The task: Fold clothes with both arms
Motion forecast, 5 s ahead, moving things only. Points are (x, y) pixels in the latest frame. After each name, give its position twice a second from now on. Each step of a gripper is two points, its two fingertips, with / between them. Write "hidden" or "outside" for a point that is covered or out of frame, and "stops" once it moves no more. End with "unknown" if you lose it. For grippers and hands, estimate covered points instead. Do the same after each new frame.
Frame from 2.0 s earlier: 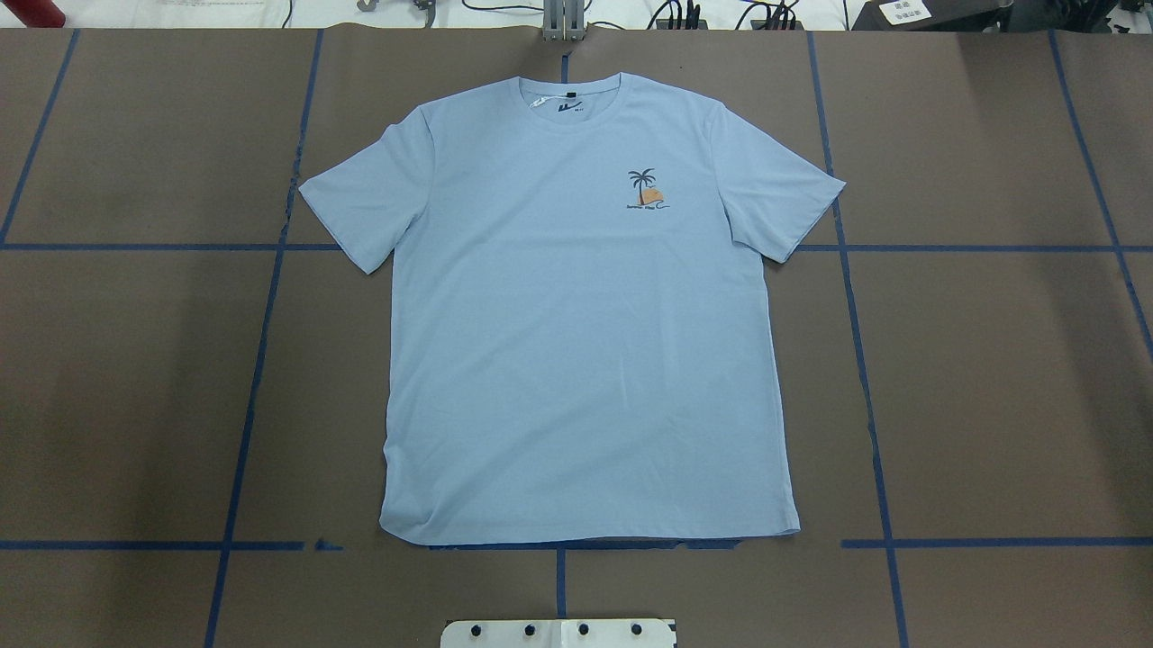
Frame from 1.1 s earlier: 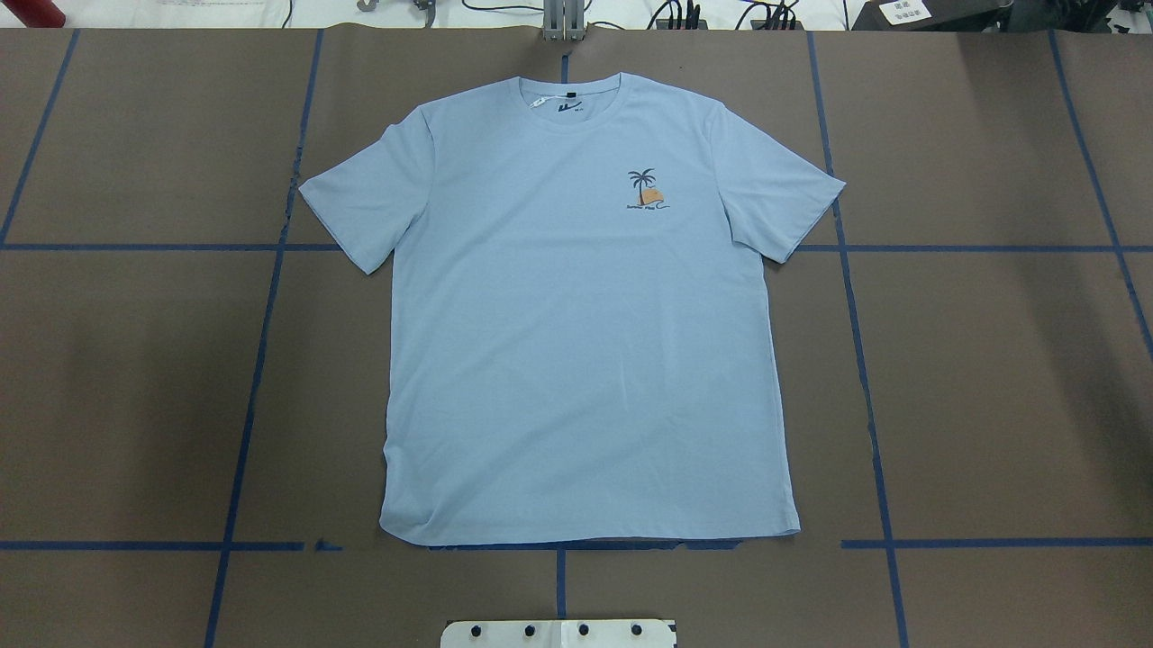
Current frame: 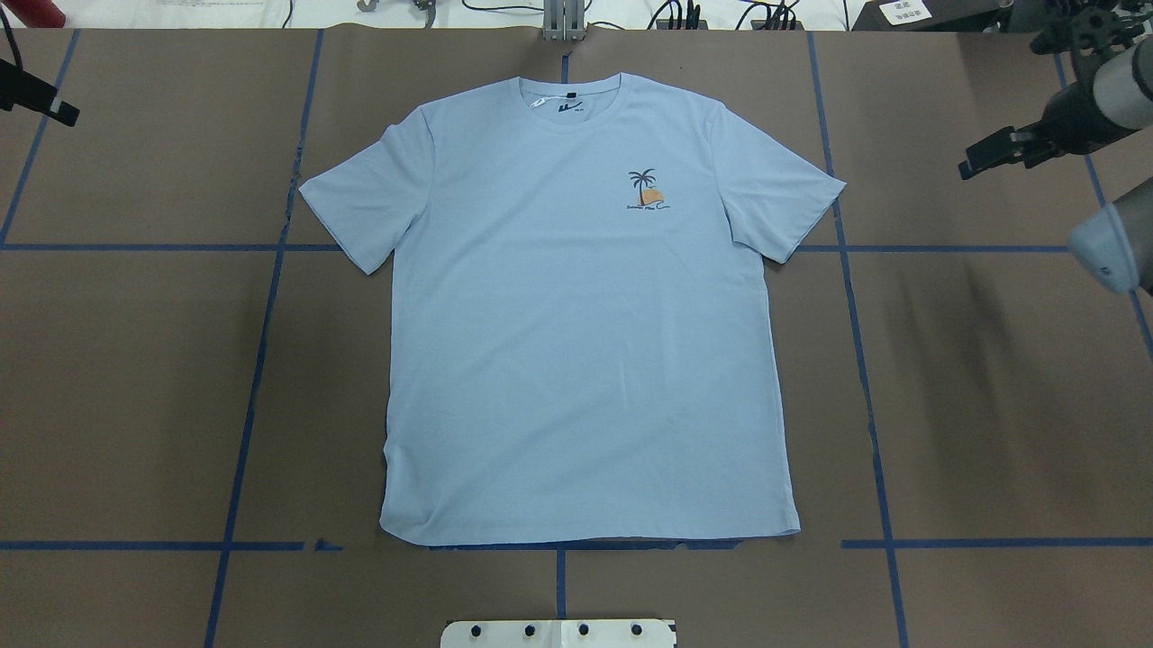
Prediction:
robot's left gripper: (11, 103)/(68, 118) (47, 89)/(108, 109) (52, 79)/(113, 100) (52, 77)/(113, 99) (51, 76)/(112, 98) (51, 69)/(112, 92) (51, 69)/(113, 91) (53, 67)/(116, 85) (52, 67)/(115, 84) (51, 68)/(114, 85) (58, 65)/(123, 80)
robot's right gripper: (963, 172)/(1021, 161) (851, 170)/(910, 164) (818, 177)/(874, 172) (812, 182)/(866, 177) (816, 185)/(859, 182) (816, 189)/(852, 186) (821, 182)/(822, 182) (792, 163)/(793, 163) (686, 165)/(687, 164) (636, 153)/(639, 152) (611, 140)/(655, 138)

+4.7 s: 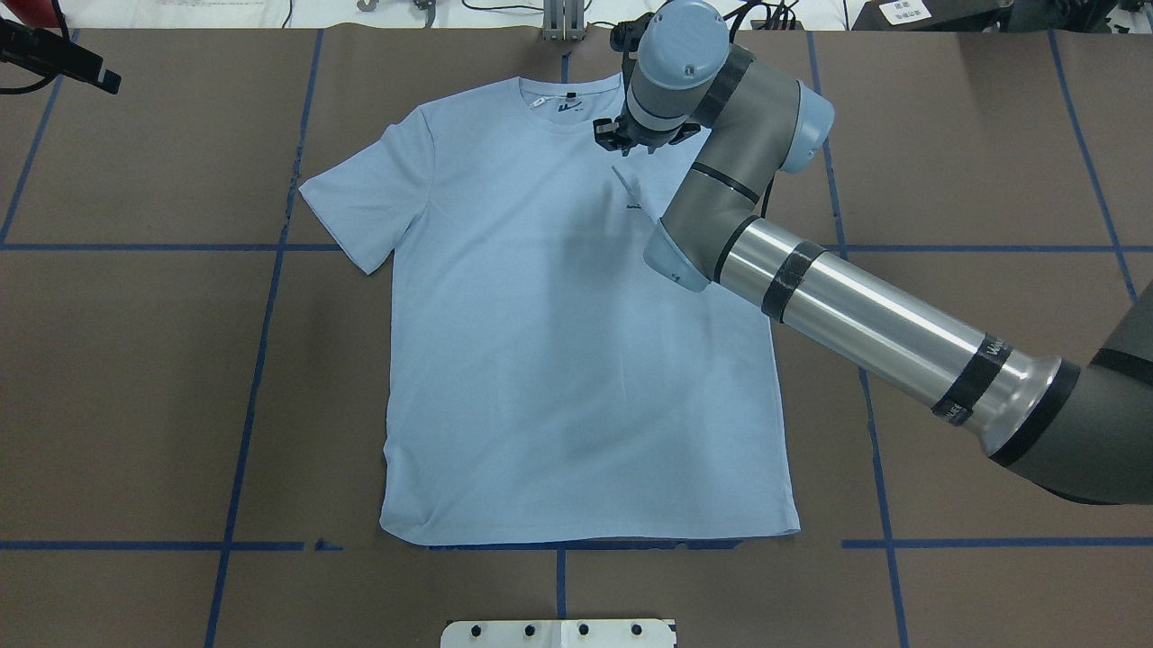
robot's left gripper: (52, 69)/(115, 85) (90, 67)/(156, 80) (197, 121)/(262, 121) (248, 156)/(308, 144) (290, 179)/(348, 167) (288, 183)/(343, 172) (287, 185)/(338, 175) (294, 184)/(332, 177) (307, 182)/(324, 178) (325, 171)/(326, 171) (363, 160)/(364, 160)
robot's right gripper: (625, 150)/(647, 147) (616, 134)/(677, 137) (688, 134)/(758, 143) (759, 134)/(832, 146) (773, 136)/(846, 149) stops

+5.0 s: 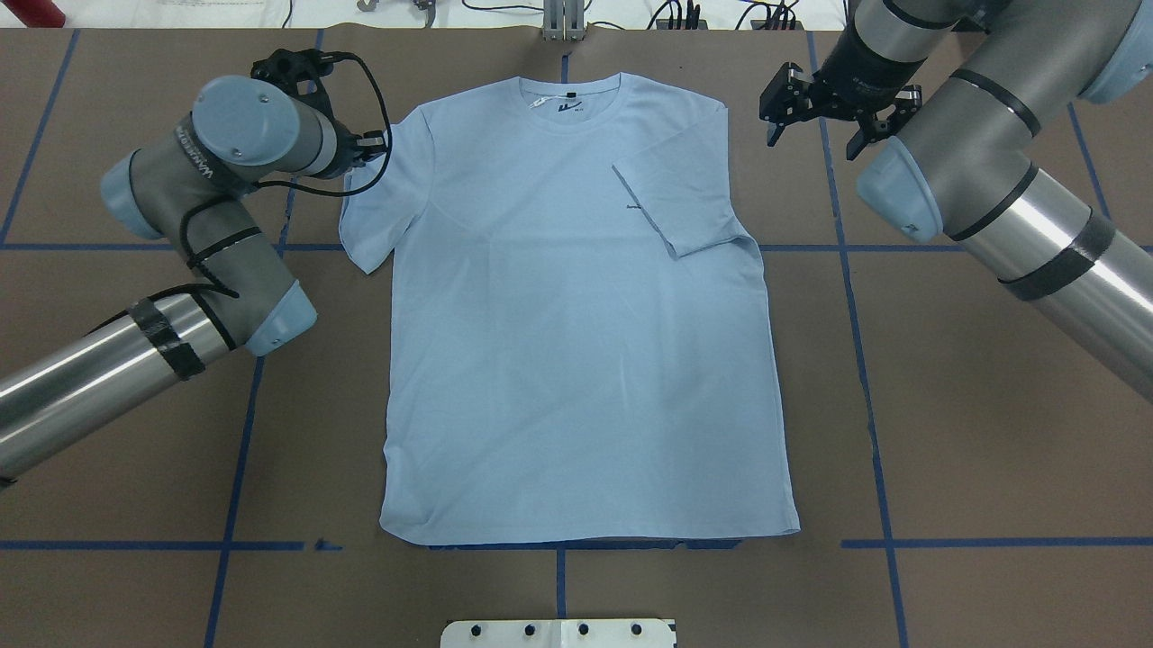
robot's left gripper: (363, 160)/(364, 160) (479, 148)/(480, 148) (508, 151)/(510, 151) (489, 153)/(538, 138) (430, 194)/(493, 182) (369, 217)/(439, 210) (371, 216)/(443, 209) (376, 222)/(447, 216) stops
robot's right gripper: (771, 143)/(844, 155) (774, 140)/(847, 152) (777, 149)/(849, 161) (772, 154)/(844, 165) (789, 219)/(862, 228) (777, 323)/(846, 332) (771, 440)/(840, 446) (767, 497)/(837, 500) (743, 513)/(812, 514) (744, 510)/(814, 512) (753, 511)/(810, 513)

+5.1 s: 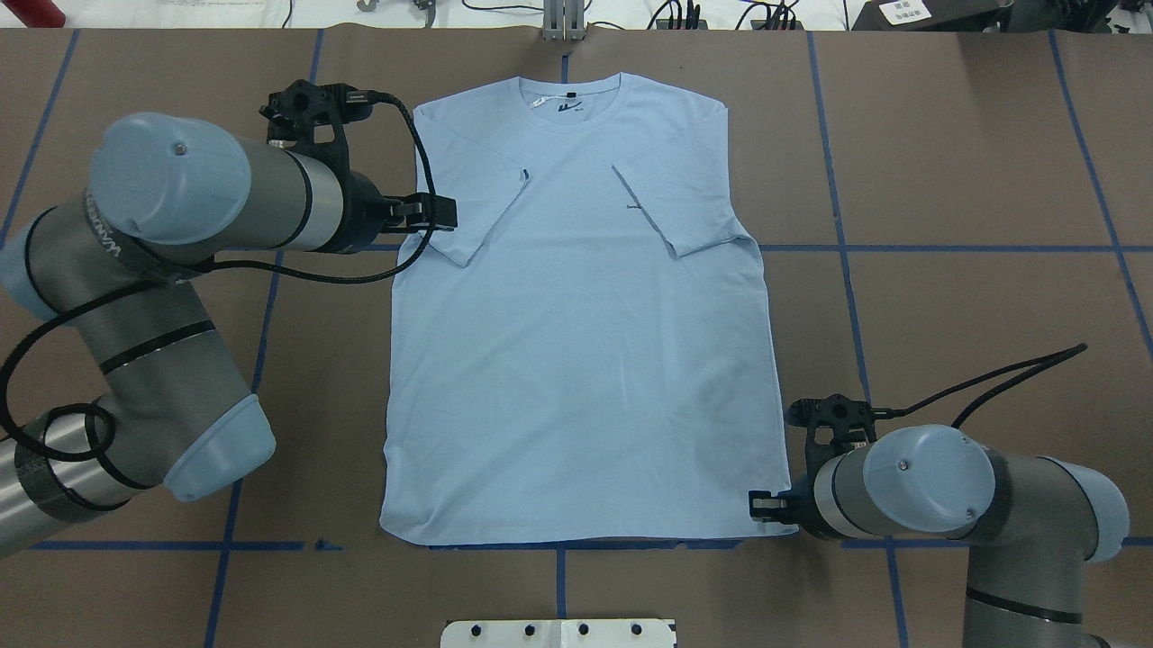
robot's left gripper: (377, 226)/(449, 221) (377, 226)/(448, 221) (383, 310)/(451, 300) (361, 456)/(429, 443) (344, 496)/(414, 485) (370, 507)/(433, 497) (385, 506)/(426, 500) (393, 526)/(429, 522) (398, 532)/(431, 528) (400, 530)/(429, 527) (412, 526)/(423, 525)
robot's right gripper: (759, 513)/(801, 514) (775, 513)/(777, 513) (771, 498)/(773, 498) (772, 477)/(774, 477) (770, 470)/(772, 470) (770, 462)/(772, 462) (770, 457)/(772, 458) (771, 454)/(773, 454) stops

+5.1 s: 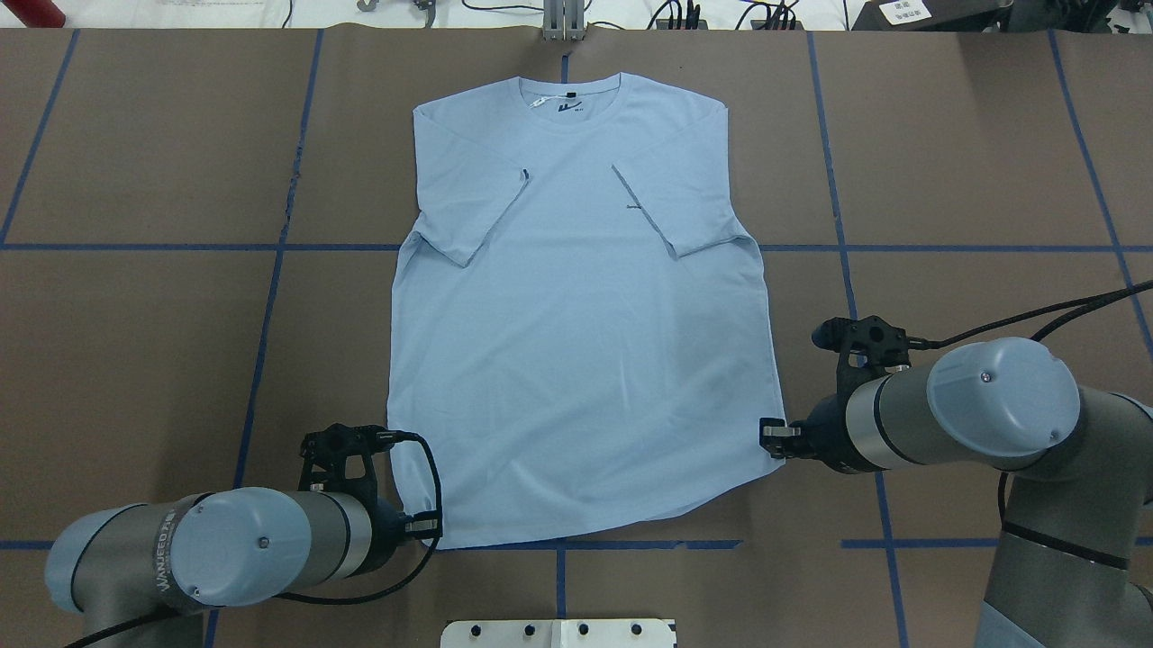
light blue T-shirt: (576, 313) (579, 315) (580, 331) (578, 353) (576, 374) (574, 323) (573, 296) (569, 283) (569, 272) (568, 259) (568, 250)
robot's left gripper: (419, 525)/(420, 525) (420, 522)/(421, 522) (398, 545)/(399, 545) (376, 612)/(377, 612) (365, 555)/(366, 555) (363, 460)/(364, 460) (374, 359)/(374, 359) (369, 267)/(369, 266) (359, 228)/(360, 228) (373, 184)/(373, 184) (363, 166)/(364, 166)
robot's right gripper: (775, 449)/(777, 449) (773, 456)/(775, 456) (781, 495)/(783, 495) (807, 551)/(809, 551) (788, 504)/(790, 505) (787, 370)/(789, 370) (780, 295)/(782, 296) (767, 245)/(769, 246) (757, 177)/(759, 178) (749, 140)/(751, 141) (743, 132)/(744, 133)

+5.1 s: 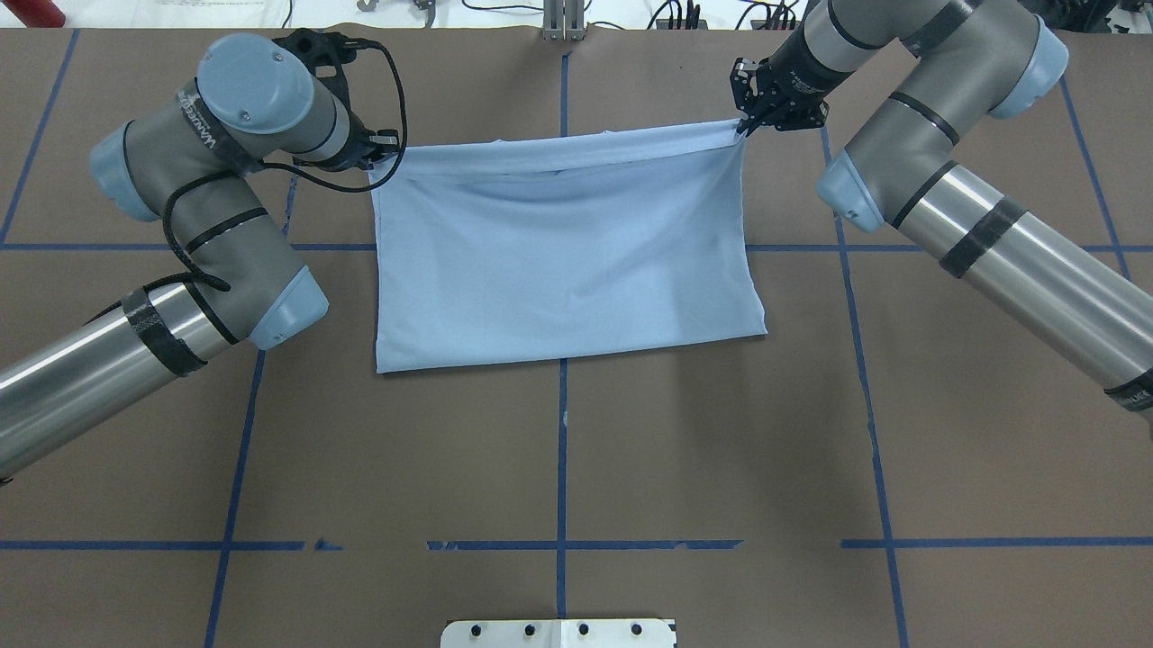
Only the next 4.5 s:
light blue T-shirt: (568, 248) (568, 250) (568, 251) (568, 252) (568, 252) (568, 252) (568, 252) (568, 252) (577, 265) (605, 304)
robot's left gripper: (368, 162)/(368, 162) (381, 155)/(381, 155) (386, 155)/(388, 155) (361, 161)/(414, 154) (358, 160)/(422, 151) (359, 159)/(423, 149) stops
robot's right gripper: (741, 130)/(742, 131) (725, 130)/(726, 131) (718, 135)/(720, 136) (705, 124)/(737, 140) (709, 180)/(767, 207) (713, 276)/(773, 294) (717, 292)/(776, 308) (729, 305)/(760, 313) (743, 321)/(744, 321) (782, 442)/(783, 442)

